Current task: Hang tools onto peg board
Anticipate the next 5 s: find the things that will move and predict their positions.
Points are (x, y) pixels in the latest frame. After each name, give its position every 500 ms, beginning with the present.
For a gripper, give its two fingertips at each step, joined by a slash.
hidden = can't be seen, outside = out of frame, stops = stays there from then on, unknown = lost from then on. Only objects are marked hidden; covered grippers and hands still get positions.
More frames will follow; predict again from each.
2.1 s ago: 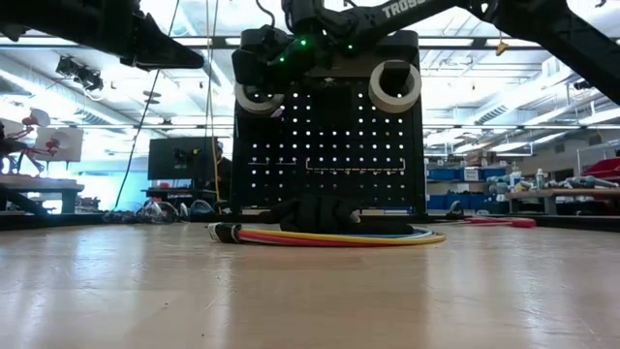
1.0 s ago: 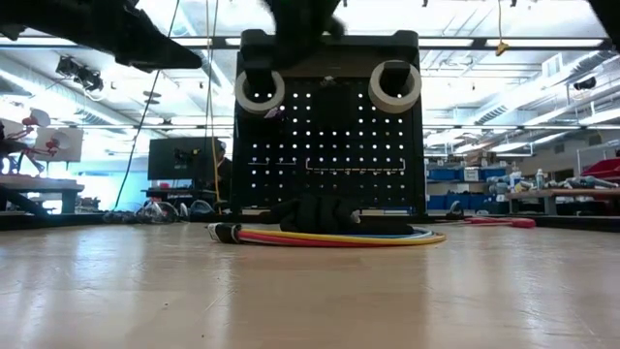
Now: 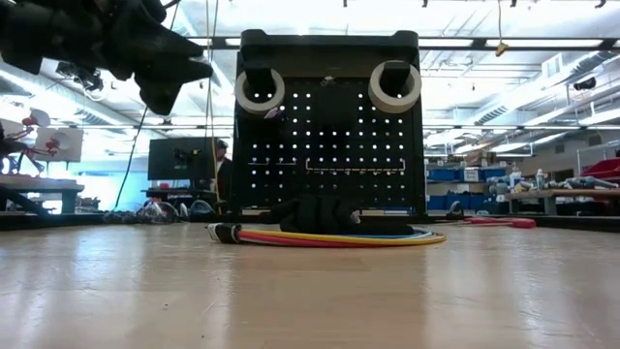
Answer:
black pen with white logo: hidden hidden (575, 231) (513, 241) (513, 241) (511, 242) (493, 153) hidden (213, 12) (234, 38) (258, 69)
robot's left gripper: (210, 70)/(201, 52) (209, 73)/(198, 54) (204, 87)/(195, 71) (201, 83)/(192, 67) (208, 80)/(202, 65) (214, 76)/(209, 59) (196, 36)/(189, 19) (190, 70)/(189, 59) (175, 46)/(175, 38) (170, 62)/(174, 60) (194, 22)/(199, 18)
robot's right gripper: outside outside (513, 206)/(513, 207) (481, 152)/(482, 152) (570, 237)/(565, 232) (549, 266)/(546, 264) (483, 171)/(483, 170) (278, 19)/(282, 23) (223, 4)/(227, 7) (261, 71)/(265, 72) (269, 79)/(273, 81)

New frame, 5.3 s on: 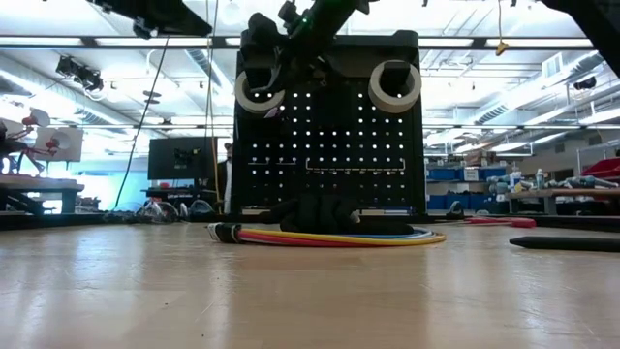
black pen with white logo: (271, 85) (270, 94) (269, 103) hidden hidden hidden hidden hidden hidden hidden hidden
black pen: (583, 244) (583, 244) (583, 244) (583, 244) (583, 244) (583, 244) (583, 244) (570, 243) (542, 240) (479, 212) (380, 146)
robot's left gripper: (210, 33)/(213, 31) (213, 33)/(217, 31) (206, 22)/(210, 19) (197, 10)/(198, 5) (205, 16)/(206, 9) outside (246, 34)/(245, 23) (258, 40)/(258, 30) (238, 36)/(239, 27) (205, 6)/outside (186, 57)/(185, 51)
robot's right gripper: (272, 87)/(276, 88) (264, 103)/(268, 105) (266, 103)/(275, 108) (276, 57)/(288, 60) (376, 67)/(381, 74) (574, 186)/(564, 185) outside outside (572, 255)/(566, 252) (534, 256)/(532, 254) (465, 145)/(465, 145)

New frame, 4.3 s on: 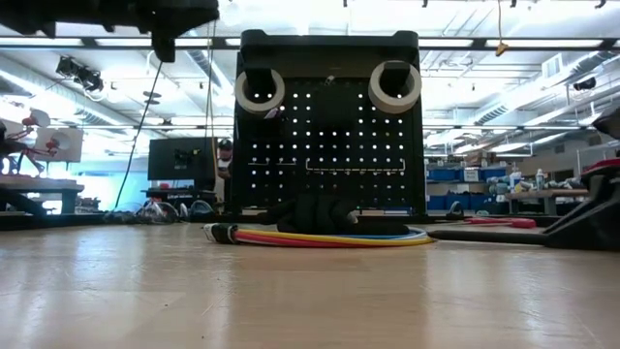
black pen: (518, 238) (420, 173) (321, 107) (279, 85) (274, 92) (269, 99) hidden hidden hidden hidden hidden
robot's left gripper: (220, 13)/(219, 5) (186, 30)/(183, 23) (191, 78)/(192, 76) (190, 80)/(190, 78) (189, 82)/(190, 80) (198, 54)/(199, 49) (199, 45)/(199, 38) (159, 127)/(169, 125) (156, 184)/(168, 185) (152, 202)/(163, 204) (150, 206)/(161, 207)
robot's right gripper: (546, 257)/(541, 252) (520, 237)/(519, 235) (336, 75)/(339, 75) (278, 84)/(282, 84) (279, 96)/(283, 96) (272, 94)/(280, 94) (271, 38)/(280, 40) (318, 84)/(328, 84) (359, 106)/(373, 109) (384, 84)/(395, 87) (419, 129)/(429, 131)

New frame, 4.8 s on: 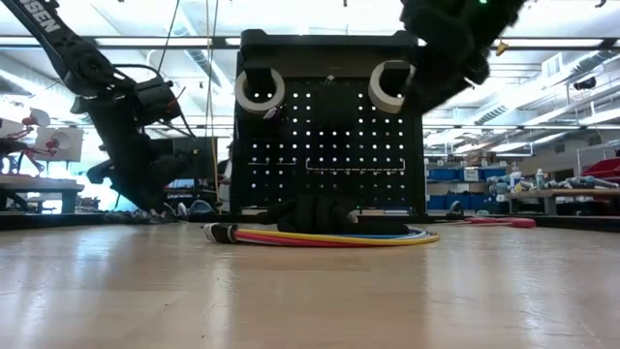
clear safety glasses: (158, 212) (159, 212) (160, 212) (162, 212) (216, 153) (270, 93) (314, 41) (317, 21) hidden hidden hidden
robot's left gripper: (149, 210)/(160, 212) (148, 207)/(159, 208) (154, 197)/(164, 198) (153, 226)/(160, 227) (199, 206)/(200, 206) (274, 95)/(275, 94) (336, 51)/(337, 51) (342, 41)/(345, 40) (302, 19)/(311, 9) outside outside
robot's right gripper: (406, 114)/(417, 117) (422, 131)/(432, 134) (424, 131)/(434, 135) (435, 131)/(443, 132) (457, 104)/(463, 107) (391, 76)/(399, 93) (327, 24)/(338, 48) (321, 13)/(321, 21) outside outside outside

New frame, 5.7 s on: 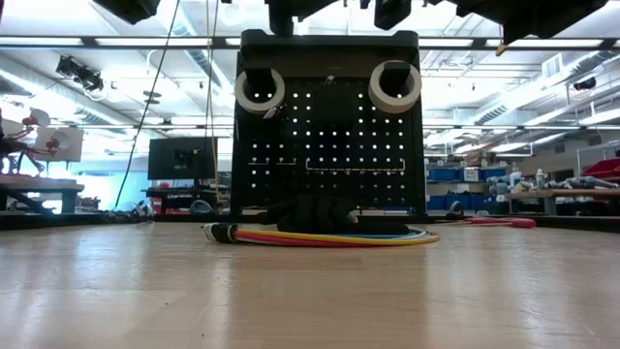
clear safety glasses: hidden hidden (334, 3) (333, 57) (349, 99) (351, 92) (343, 72) (338, 61) (336, 54) (335, 43) (342, 21)
robot's left gripper: outside outside outside (332, 102)/(341, 100) (358, 154)/(367, 157) (358, 126)/(368, 131) (351, 105)/(359, 108) (359, 96)/(369, 98) (335, 94)/(347, 97) (301, 65)/(309, 58) (346, 41)/(349, 23)
robot's right gripper: outside outside outside (421, 17)/(409, 40) (421, 69)/(422, 79) (356, 86)/(373, 97) (329, 66)/(344, 84) (330, 80)/(343, 94) (332, 79)/(338, 88) (341, 48)/(339, 53) outside

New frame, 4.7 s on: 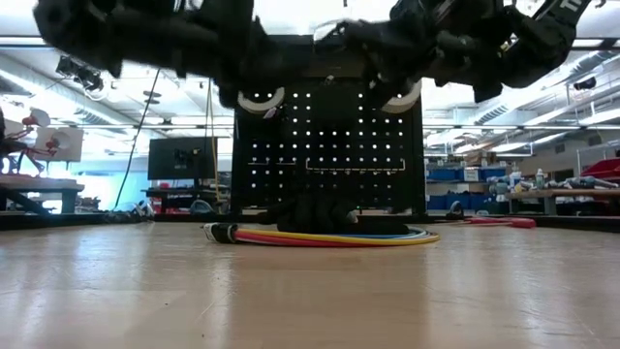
clear safety glasses: (334, 39) (347, 10) hidden hidden hidden (373, 10) (371, 28) (366, 50) (361, 67) (357, 80) (357, 81)
robot's left gripper: (302, 77)/(308, 66) (370, 17)/outside outside outside outside outside (356, 20)/(356, 19) (355, 42)/(356, 40) (345, 58)/(346, 57) (340, 57)/(341, 55) (344, 54)/(345, 52)
robot's right gripper: (348, 32)/(345, 37) outside outside outside outside outside (377, 64)/(376, 79) (370, 63)/(376, 78) (377, 59)/(388, 67) (331, 102)/(341, 102) (350, 97)/(358, 93)

